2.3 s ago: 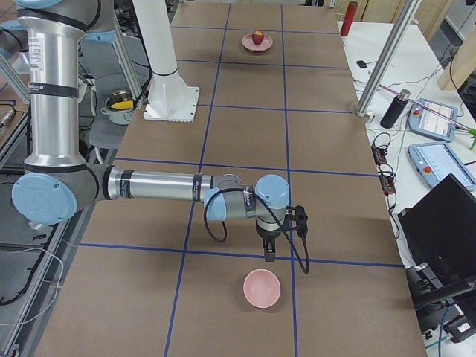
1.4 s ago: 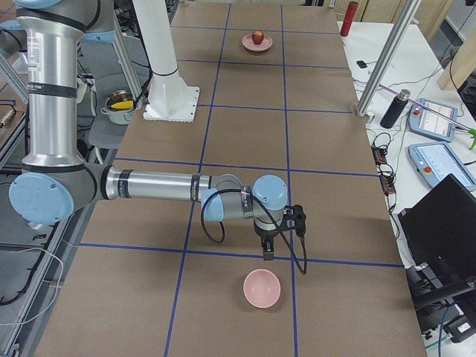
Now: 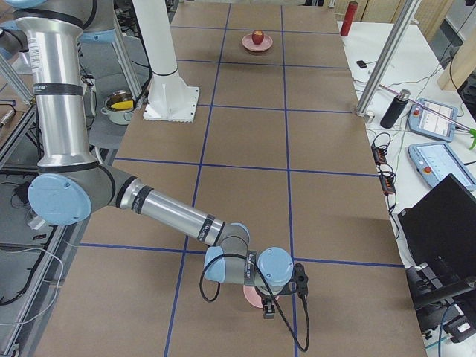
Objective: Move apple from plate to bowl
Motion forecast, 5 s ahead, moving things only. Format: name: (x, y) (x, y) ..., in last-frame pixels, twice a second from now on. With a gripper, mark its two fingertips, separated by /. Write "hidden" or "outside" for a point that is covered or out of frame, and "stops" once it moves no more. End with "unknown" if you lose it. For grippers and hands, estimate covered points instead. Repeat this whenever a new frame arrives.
pink bowl: (262, 289) (264, 285) (267, 281) (269, 264) (273, 214) (276, 163) (274, 120) (263, 101) stops
robot's right gripper: (261, 282)/(264, 311) (256, 292)/(257, 319) (260, 297)/(260, 305) (276, 275)/(276, 276) (293, 221)/(294, 222) (288, 168)/(288, 169) (273, 127)/(273, 128) (260, 109)/(260, 109) (260, 106)/(260, 106) (261, 107)/(261, 109) (275, 95)/(274, 108)

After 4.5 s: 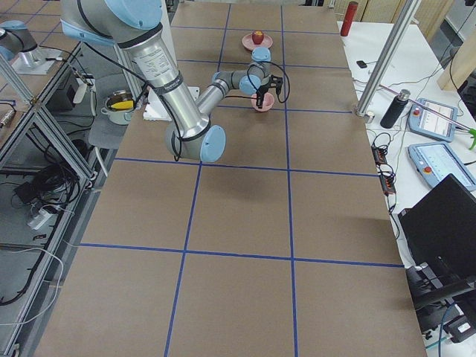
red apple: (257, 37) (257, 37) (257, 37) (257, 37) (257, 37) (257, 37) (257, 37) (257, 37) (257, 37) (260, 38) (262, 51)
robot's left gripper: outside outside outside outside (265, 3)/(262, 8) (262, 19)/(259, 24) (259, 29)/(256, 35) (258, 33)/(255, 39) (259, 37)/(256, 43) (261, 38)/(258, 44) (270, 42)/(268, 48)
robot's right gripper: (261, 107)/(261, 109) (274, 95)/(273, 108) (296, 114)/(298, 130) (300, 158)/(309, 178) (276, 210)/(289, 233) (259, 236)/(271, 261) (257, 238)/(269, 263) (256, 239)/(268, 264) (256, 239)/(267, 265) (255, 239)/(267, 265) (253, 241)/(264, 267)

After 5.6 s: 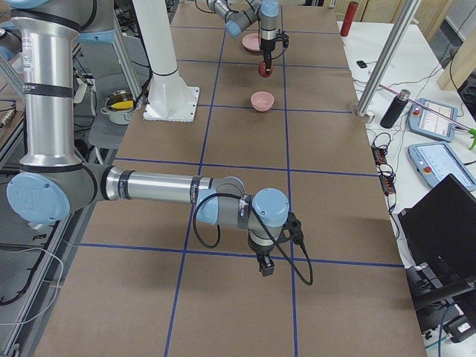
red apple: (266, 69) (264, 86) (262, 100) stops
robot's left gripper: (266, 67)/(267, 75) (262, 89)/(264, 97) (262, 98)/(264, 106) (262, 97)/(264, 107) (262, 93)/(264, 102) (266, 70)/(265, 79) (278, 37)/(275, 45) (275, 4)/(271, 11) outside stops

